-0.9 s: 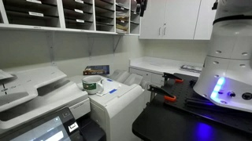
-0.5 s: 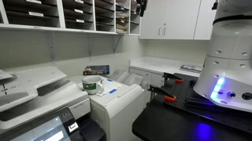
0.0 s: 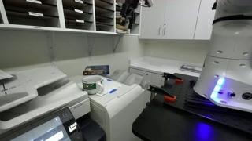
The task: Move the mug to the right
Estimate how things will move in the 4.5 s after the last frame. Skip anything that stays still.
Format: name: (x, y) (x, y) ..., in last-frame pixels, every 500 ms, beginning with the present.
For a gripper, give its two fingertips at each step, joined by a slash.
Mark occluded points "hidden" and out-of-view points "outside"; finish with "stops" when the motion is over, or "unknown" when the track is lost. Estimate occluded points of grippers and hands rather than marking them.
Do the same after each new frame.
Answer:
white and green mug: (93, 85) (93, 85) (93, 85) (93, 85) (93, 85) (94, 85) (93, 82) (96, 76) (99, 75) (100, 76)
gripper: (129, 30)/(123, 26) (119, 55)/(111, 55) (111, 67)/(102, 69) (106, 77)/(96, 79) (101, 81)/(96, 82) (100, 82)/(99, 82) (100, 79)/(99, 79) (105, 70)/(104, 70) (105, 72)/(104, 72) (109, 73)/(106, 74)

